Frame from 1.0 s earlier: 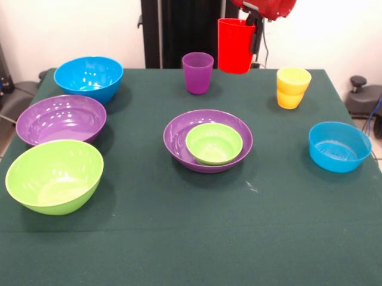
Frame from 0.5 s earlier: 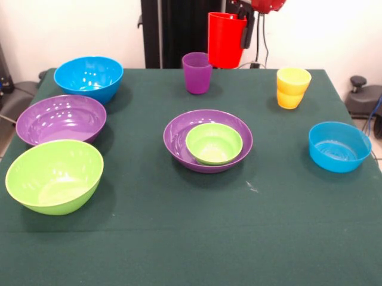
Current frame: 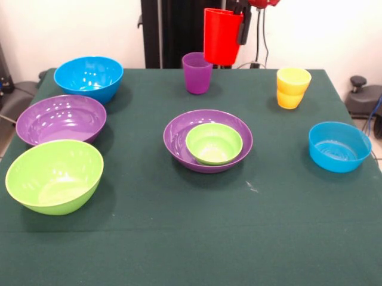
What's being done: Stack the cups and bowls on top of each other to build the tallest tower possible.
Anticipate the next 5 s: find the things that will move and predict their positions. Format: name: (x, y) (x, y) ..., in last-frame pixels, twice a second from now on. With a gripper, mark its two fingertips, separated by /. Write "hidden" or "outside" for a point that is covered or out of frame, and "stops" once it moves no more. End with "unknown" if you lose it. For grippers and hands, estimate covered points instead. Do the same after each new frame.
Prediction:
red cup: (222, 36) (218, 41) (195, 85) (198, 113) (208, 118) (216, 121) (222, 121) (227, 121) (223, 116) (219, 109) (214, 111)
gripper: (237, 43)/(237, 43) (231, 50)/(231, 50) (211, 91)/(211, 91) (213, 122)/(213, 122) (224, 128)/(224, 128) (234, 132)/(234, 132) (238, 131)/(238, 131) (242, 130)/(242, 130) (238, 126)/(238, 126) (233, 119)/(233, 119) (227, 121)/(227, 121)

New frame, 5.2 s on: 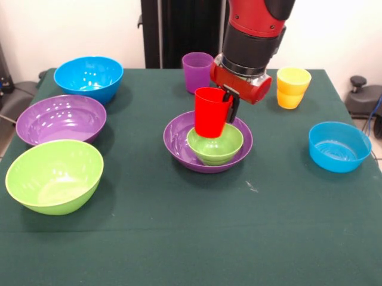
red cup: (212, 112) (212, 112) (212, 111) (215, 112) (219, 118) (218, 123) (220, 125) (222, 126) (221, 127) stops
gripper: (226, 121)/(226, 121) (225, 120)/(225, 120) (226, 120)/(226, 120) (230, 122)/(230, 122) (232, 130)/(232, 130) (232, 135)/(232, 135) (233, 136)/(233, 136) (235, 137)/(235, 137) (234, 138)/(234, 138) (231, 139)/(231, 139) (231, 138)/(231, 138)

